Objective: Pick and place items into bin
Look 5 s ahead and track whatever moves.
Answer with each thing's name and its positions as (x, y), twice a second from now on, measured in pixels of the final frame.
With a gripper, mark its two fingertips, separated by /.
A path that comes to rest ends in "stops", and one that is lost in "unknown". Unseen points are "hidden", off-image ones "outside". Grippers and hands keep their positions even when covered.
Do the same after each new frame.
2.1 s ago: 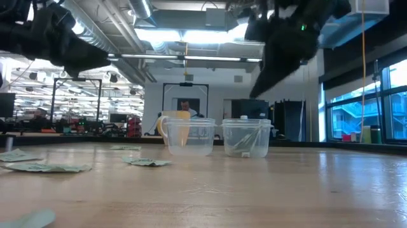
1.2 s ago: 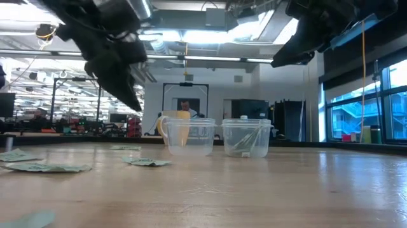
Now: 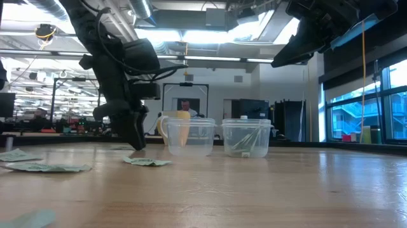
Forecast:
pale green packet: (125, 148) (125, 148) (125, 148) (125, 148) (125, 148) (126, 140) (156, 100) (179, 86) (187, 98) (185, 115) (185, 133)
robot's left gripper: (140, 150)/(136, 153) (136, 144)/(132, 147) (130, 151)/(128, 153) (129, 152)/(128, 153) (128, 153)/(128, 153) (136, 138)/(136, 138) (169, 86)/(169, 86) (187, 66)/(187, 66) (201, 88)/(201, 88) (201, 123)/(201, 123) (199, 126)/(198, 126)
robot's right gripper: (275, 60)/(272, 65) (275, 61)/(272, 65) (275, 61)/(273, 65) (277, 64)/(275, 68) (278, 64)/(275, 69) (278, 64)/(275, 69) (283, 83)/(281, 86) (282, 56)/(280, 61) (306, 48)/(302, 54) (311, 46)/(306, 52) (311, 46)/(306, 53)

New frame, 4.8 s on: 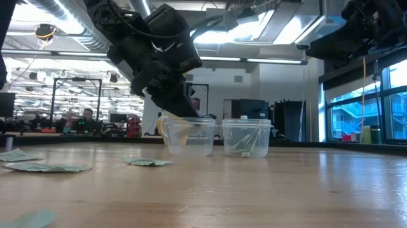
pale green packet: (184, 125) (188, 144) (189, 151) stops
pale green packet: (146, 162) (146, 162) (146, 162) (146, 162) (145, 161) (152, 163) (164, 131) (176, 99) (186, 91) (193, 118) (190, 139)
robot's left gripper: (200, 124)/(200, 124) (202, 104)/(200, 103) (165, 64)/(156, 60) (145, 125)/(136, 125) (134, 158)/(125, 160) (131, 171)/(122, 173) (127, 172)/(124, 173) (135, 116)/(135, 116) (179, 97)/(179, 97) (180, 118)/(180, 118) (180, 128)/(179, 128)
robot's right gripper: (311, 46)/(306, 52) (311, 48)/(307, 54) (312, 51)/(307, 58) stops

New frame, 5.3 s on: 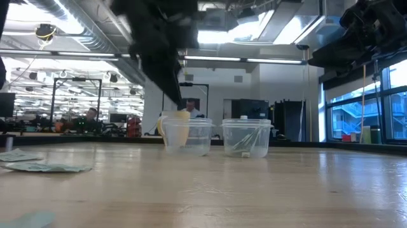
pale green packet: (17, 156) (17, 156) (17, 156) (17, 156) (17, 156) (16, 157) (15, 158) (15, 158) (14, 158) (12, 158) (29, 147)
robot's left gripper: (179, 103)/(177, 102) (107, 92)/(102, 89) (38, 133)/(35, 133) (31, 135)/(30, 135) (19, 154)/(17, 155) (23, 151)/(21, 151) (32, 148)/(30, 146) (19, 152)/(16, 150) (14, 161)/(11, 161) (15, 161)/(15, 161) (35, 141)/(35, 141)
robot's right gripper: (313, 56)/(308, 62) (315, 64)/(311, 70) stops

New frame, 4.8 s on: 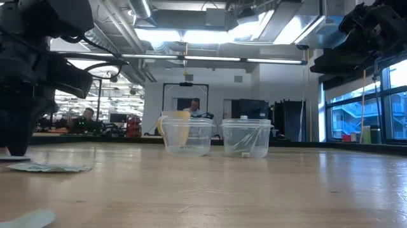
pale green packet: (9, 158) (60, 129) (150, 68) (184, 86) (188, 117) (188, 134) (187, 149) stops
pale green packet: (46, 167) (46, 167) (46, 167) (46, 167) (46, 167) (46, 167) (46, 167) (46, 167) (46, 167) (46, 167) (92, 142)
robot's left gripper: (17, 157)/(17, 157) (55, 118)/(55, 118) (152, 55)/(152, 55) (174, 82)/(174, 82) (175, 112)/(175, 112) (178, 111)/(178, 110) (141, 85)/(135, 79) (115, 94)/(103, 89) (101, 155)/(86, 154) (85, 185)/(72, 187) (82, 186)/(77, 187)

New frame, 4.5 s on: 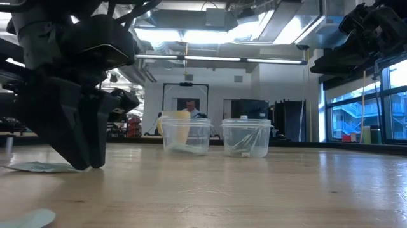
pale green packet: (46, 167) (92, 142) (138, 116) (183, 91) (181, 119) (181, 133) (186, 147) stops
robot's left gripper: (85, 185)/(72, 187) (82, 186)/(77, 187) (137, 92)/(137, 92) (193, 75)/(193, 75) (194, 109)/(194, 109) (193, 111)/(194, 110) (187, 46)/(183, 41) (156, 14)/outside (115, 111)/(56, 92) (95, 195)/(18, 200) outside

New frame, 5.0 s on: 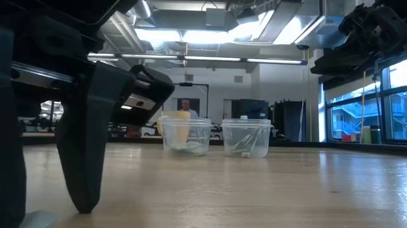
pale green packet: (24, 223) (55, 167) (86, 111) (117, 54) (182, 85) (188, 110) (186, 123) (186, 131) (185, 141) (184, 145) (184, 145)
robot's left gripper: outside outside outside (124, 47)/(124, 47) (202, 74)/(202, 74) (191, 100)/(191, 100) (193, 105)/(193, 105) (193, 127)/(193, 127) (198, 99)/(198, 97) (159, 51)/(160, 49) (130, 54)/(130, 51)
robot's right gripper: (315, 64)/(311, 70) (315, 64)/(311, 71) (315, 64)/(311, 71) (313, 58)/(309, 65) (313, 56)/(308, 62) (313, 57)/(309, 63) (313, 57)/(309, 63) (313, 56)/(308, 62) (313, 56)/(308, 62) (327, 43)/(322, 49) (328, 48)/(324, 54)

